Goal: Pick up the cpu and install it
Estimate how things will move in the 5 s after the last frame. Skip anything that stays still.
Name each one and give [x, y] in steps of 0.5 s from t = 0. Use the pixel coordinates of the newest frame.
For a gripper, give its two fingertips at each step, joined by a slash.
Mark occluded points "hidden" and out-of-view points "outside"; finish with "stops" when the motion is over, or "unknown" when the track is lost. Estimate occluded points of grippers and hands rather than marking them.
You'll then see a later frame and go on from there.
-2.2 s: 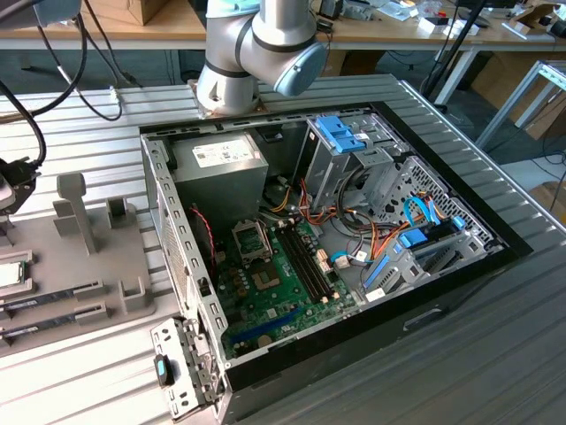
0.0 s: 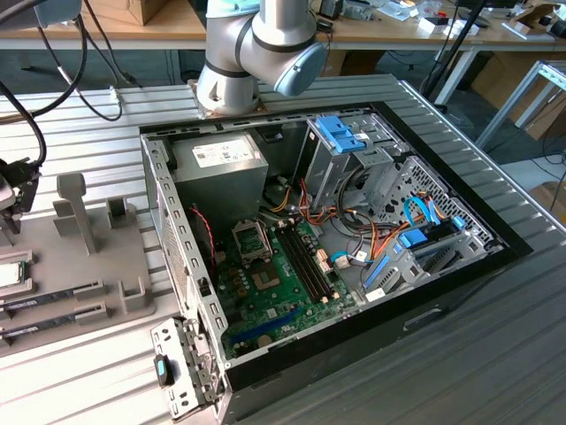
gripper: [15, 229]/outside [15, 230]/outside [16, 230]/outside [16, 231]/outside [17, 232]/outside [17, 233]/outside [19, 235]/outside [19, 238]/outside [19, 242]/outside [18, 250]/outside [18, 256]/outside

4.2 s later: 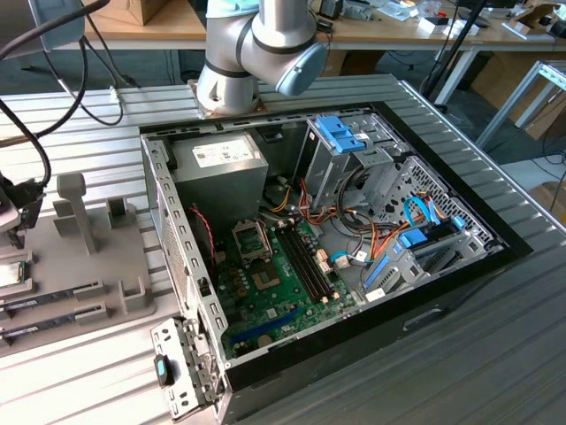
gripper: [19, 244]/outside [18, 253]/outside [18, 257]/outside [19, 259]/outside [20, 259]/outside [25, 258]/outside [27, 265]/outside [27, 268]/outside [27, 270]/outside stops

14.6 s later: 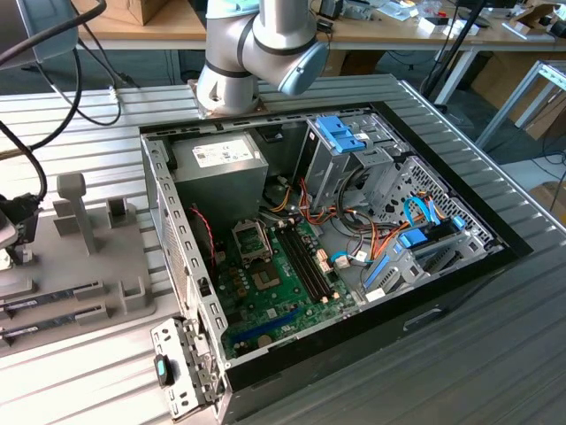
gripper: [16, 260]/outside [15, 258]/outside [14, 257]/outside [13, 255]/outside [13, 254]/outside [13, 254]/outside [13, 253]/outside [12, 252]/outside stops

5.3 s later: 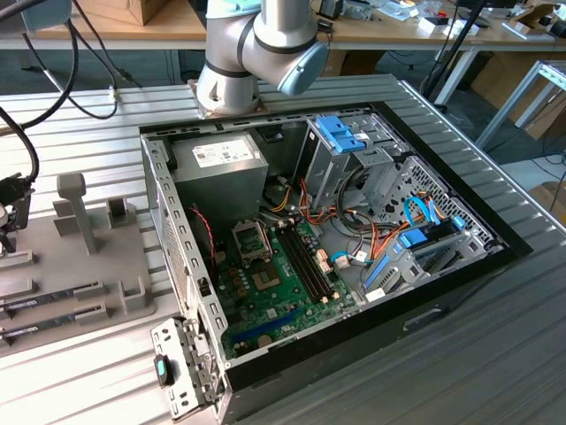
gripper: [9, 247]/outside [7, 245]/outside [6, 243]/outside [4, 240]/outside [3, 239]/outside [2, 237]/outside [1, 235]/outside outside outside outside outside

